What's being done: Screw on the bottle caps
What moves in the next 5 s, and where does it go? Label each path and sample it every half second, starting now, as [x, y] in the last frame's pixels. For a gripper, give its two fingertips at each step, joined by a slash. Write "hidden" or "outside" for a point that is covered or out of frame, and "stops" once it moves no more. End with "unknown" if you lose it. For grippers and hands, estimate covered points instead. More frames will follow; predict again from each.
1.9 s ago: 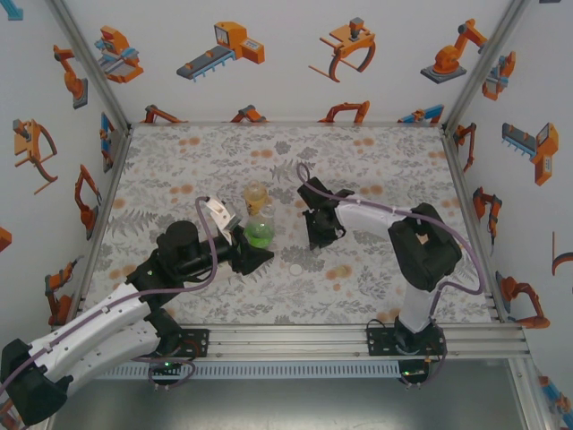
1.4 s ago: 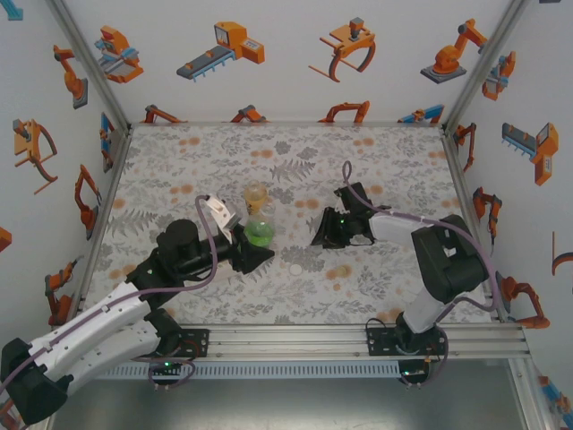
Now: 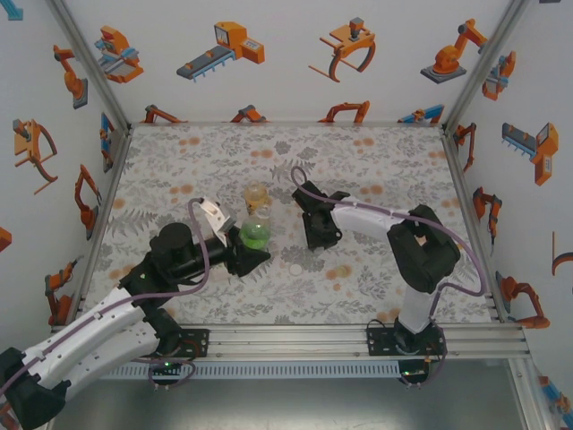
clear bottle with green label: [256, 231] [258, 238] [263, 245] [269, 251] [271, 253] [272, 255] [271, 256] [269, 255] [267, 255] [264, 252] [263, 247]
translucent grey bottle cap: [317, 250] hidden hidden [302, 248] [299, 250] [298, 251] [297, 249] [295, 247] [292, 248] hidden hidden
robot's left gripper: [259, 229]/[268, 243] [260, 227]/[267, 246] [267, 241]/[268, 262] [275, 246]/[274, 267] [277, 248]/[276, 268] [277, 249]/[276, 269] [276, 251]/[275, 271] [276, 247]/[276, 267] [273, 250]/[273, 270] [269, 243]/[271, 262] [267, 238]/[270, 257]
robot's right gripper: [311, 235]/[322, 234] [310, 214]/[320, 211] [304, 229]/[309, 220] [296, 248]/[297, 234] [294, 248]/[294, 234] [290, 249]/[290, 235] [288, 251]/[288, 237] [288, 247]/[288, 233] [283, 246]/[284, 233] [285, 223]/[291, 219] [290, 214]/[296, 219]

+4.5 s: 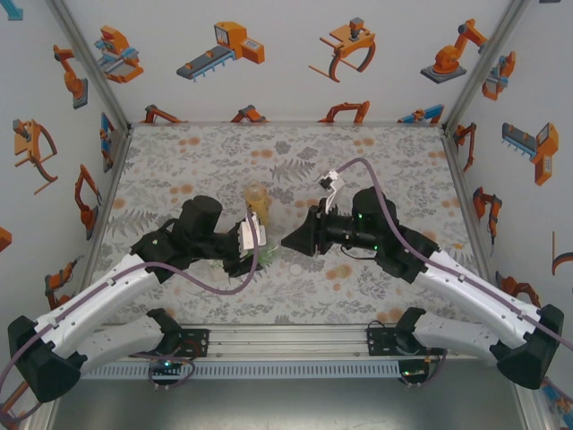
robot's left gripper: [269, 243]/[271, 263] [267, 238]/[270, 257] [274, 242]/[275, 262] [278, 248]/[277, 268] [279, 250]/[278, 270] [280, 251]/[278, 270] [280, 251]/[278, 270] [275, 243]/[276, 263] [271, 241]/[273, 260] [276, 244]/[276, 264] [279, 250]/[277, 270]
robot's right gripper: [284, 223]/[291, 219] [290, 214]/[296, 219] [287, 213]/[301, 210] [295, 246]/[298, 222] [292, 255]/[291, 235] [290, 255]/[288, 236] [289, 251]/[288, 236] [288, 225]/[294, 219] [292, 217]/[298, 221] [295, 212]/[307, 210] [301, 250]/[303, 226]

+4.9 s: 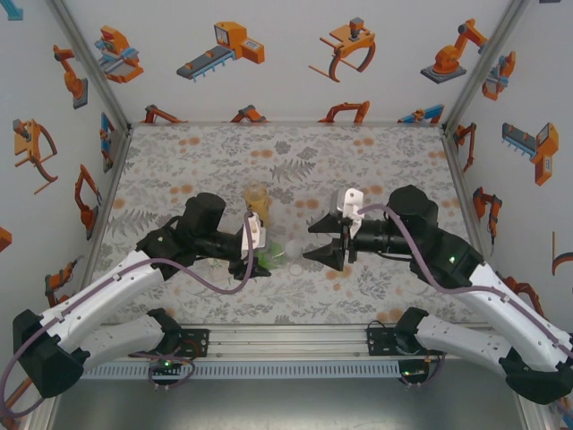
clear bottle with green label: [271, 254] [271, 256] [271, 257] [271, 256] [268, 250] [268, 247] [268, 247] [266, 245] [294, 226] [322, 206] [346, 189]
robot's left gripper: [278, 249]/[277, 269] [279, 252]/[277, 271] [280, 252]/[277, 272] [279, 252]/[277, 272] [276, 243]/[277, 262] [278, 239]/[280, 258] [278, 237]/[280, 255] [276, 233]/[279, 252] [275, 223]/[280, 254] [265, 211]/[274, 241] [262, 208]/[272, 237]
robot's right gripper: [302, 244]/[306, 222] [291, 258]/[289, 233] [289, 255]/[287, 236] [288, 246]/[289, 233] [293, 219]/[300, 219] [285, 216]/[301, 221] [271, 222]/[288, 228] [269, 221]/[282, 226] [302, 216]/[317, 219] [338, 183]/[355, 185] [341, 170]/[357, 171]

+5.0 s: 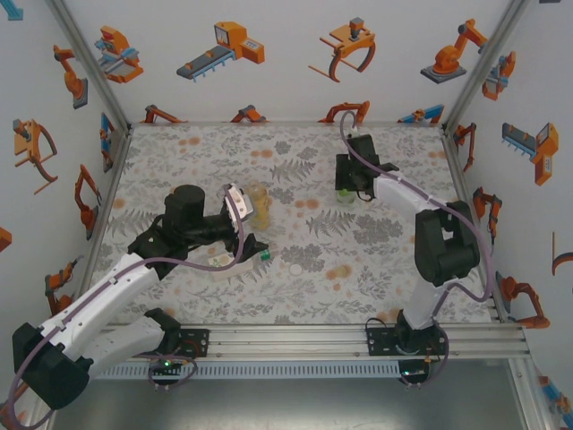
clear bottle with yellow label: [258, 205] [258, 205] [258, 205] [258, 205] [258, 205] [258, 205] [258, 206] [259, 206] [277, 212] [295, 219] [295, 227]
robot's left gripper: [262, 208]/[272, 237] [261, 206]/[272, 237] [258, 203]/[270, 235] [234, 188]/[256, 216] [203, 173]/[233, 192] [206, 174]/[234, 196] [206, 174]/[234, 196] [209, 175]/[236, 197] [232, 181]/[250, 204] [281, 214]/[284, 249] [282, 222]/[288, 258]
robot's right gripper: [341, 170]/[357, 171] [340, 167]/[356, 167] [341, 163]/[359, 162] [341, 157]/[360, 155] [288, 198]/[305, 189] [251, 199]/[271, 186] [243, 191]/[264, 180] [244, 188]/[260, 179] [266, 186]/[283, 177] [290, 206]/[304, 192] [296, 231]/[304, 214]

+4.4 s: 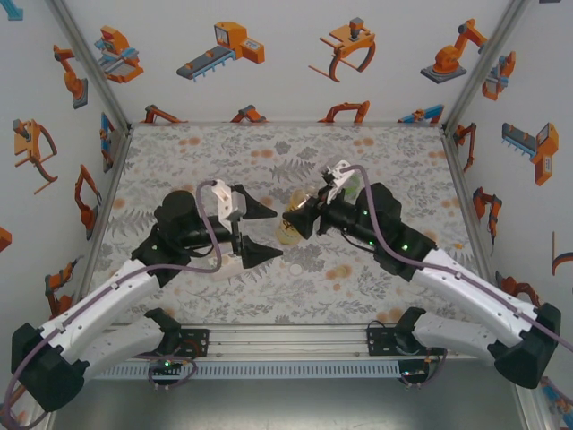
clear bottle with yellow label: [295, 218] [295, 225] [295, 233] [295, 239] [296, 238] [296, 239] [284, 240] [276, 238] [273, 237] [271, 237] [267, 235]
robot's left gripper: [276, 209]/[280, 243] [281, 221]/[287, 257] [293, 232]/[296, 266] [300, 235]/[302, 264] [301, 238]/[302, 260] [301, 241]/[303, 261] [287, 238]/[292, 258] [274, 236]/[282, 255] [272, 237]/[280, 254] [270, 237]/[279, 254] [266, 235]/[275, 252]
robot's right gripper: [287, 200]/[302, 187] [297, 228]/[306, 210] [290, 232]/[297, 214] [289, 231]/[295, 213] [290, 231]/[296, 213] [291, 232]/[297, 214] [302, 231]/[315, 211] [320, 228]/[337, 220] [334, 251]/[351, 250] stops

